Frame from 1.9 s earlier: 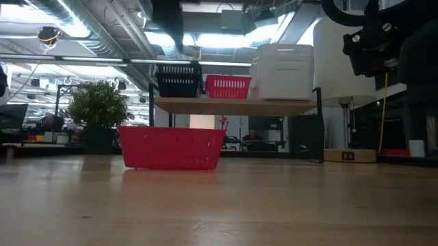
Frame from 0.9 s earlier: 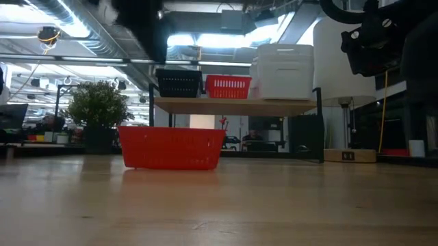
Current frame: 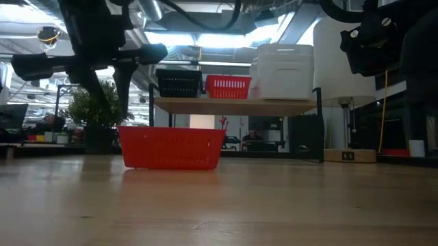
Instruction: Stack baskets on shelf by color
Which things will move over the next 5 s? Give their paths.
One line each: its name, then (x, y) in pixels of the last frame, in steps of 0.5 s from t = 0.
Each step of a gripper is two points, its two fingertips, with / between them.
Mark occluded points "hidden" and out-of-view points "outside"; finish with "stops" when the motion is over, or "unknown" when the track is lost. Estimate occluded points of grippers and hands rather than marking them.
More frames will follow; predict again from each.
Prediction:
red plastic basket: (172, 148) (172, 148) (185, 88) (199, 28) (223, 16) (222, 48) (221, 58) (221, 66) (223, 77) (224, 83) hidden
left gripper: (109, 113)/(125, 119) (109, 117)/(128, 124) outside outside outside (234, 37)/(228, 35) (233, 51)/(228, 48) (230, 52)/(226, 49) (227, 49)/(223, 46) (207, 26)/(203, 24) (134, 27)/(134, 23)
right gripper: (353, 73)/(363, 75) (353, 73)/(363, 75) (353, 73)/(363, 75) (353, 72)/(363, 75) (352, 71)/(363, 74) (352, 71)/(363, 74) (352, 71)/(363, 74) (352, 71)/(363, 74) (352, 71)/(363, 74) (351, 67)/(362, 71) (295, 76)/(317, 82)

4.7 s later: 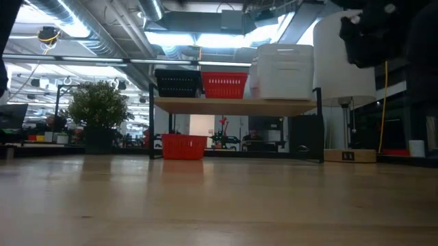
red plastic basket: (184, 147) (184, 147) (184, 147) (184, 147) (184, 147) (184, 147) (184, 147) (184, 147) (180, 146) (167, 146) (155, 147)
left gripper: (183, 7)/(180, 4) (101, 40)/(104, 36) (34, 79)/(43, 74) (33, 129)/(46, 124) (36, 129)/(48, 125) (38, 130)/(49, 126) (38, 128)/(49, 125) (38, 125)/(49, 122) (38, 123)/(49, 121) (35, 116)/(47, 115) (35, 96)/(47, 96)
right gripper: (350, 62)/(361, 67) (258, 85)/(288, 91) (182, 108)/(224, 114) (169, 124)/(200, 125) (168, 122)/(196, 123) (167, 121)/(192, 122) (164, 124)/(187, 125) (169, 130)/(185, 128) (165, 138)/(176, 136) (142, 135)/(152, 134) (130, 100)/(141, 103)

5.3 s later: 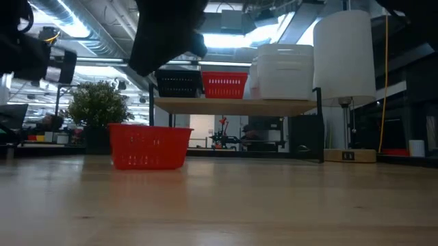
red plastic basket: (150, 146) (150, 146) (151, 146) (153, 146) (160, 139) (172, 84) (198, 22) (215, 23) (221, 41) (228, 59) (227, 73)
left gripper: (37, 80)/(49, 80) (60, 79)/(73, 80) (70, 89)/(81, 90) (61, 89)/(72, 90) (54, 83)/(67, 84) (59, 83)/(70, 85) stops
right gripper: (131, 70)/(142, 76) (140, 79)/(152, 87) (165, 144)/(169, 137) (178, 164)/(180, 152) (179, 155)/(182, 144) (181, 90)/(185, 88) (201, 25)/(204, 30) (216, 31)/(218, 34) (224, 48)/(225, 49) (232, 66)/(231, 64) (233, 68)/(232, 66)

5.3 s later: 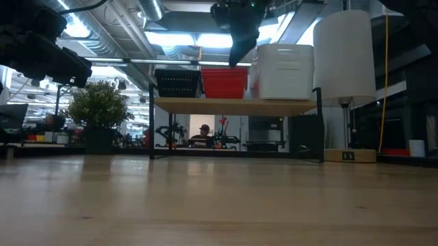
right gripper: (232, 67)/(231, 66) (224, 68)/(226, 68) (216, 70)/(220, 70) (218, 63)/(222, 63) (236, 70)/(239, 70) (225, 61)/(228, 60) (225, 64)/(228, 64) (224, 67)/(228, 67) (249, 68)/(252, 66) (294, 70)/(297, 69) (339, 58)/(342, 60)

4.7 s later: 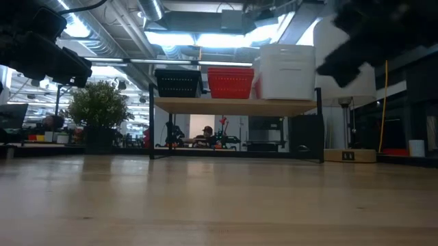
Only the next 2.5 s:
right gripper: (317, 70)/(321, 72) (353, 49)/(356, 53) (356, 50)/(358, 54) stops

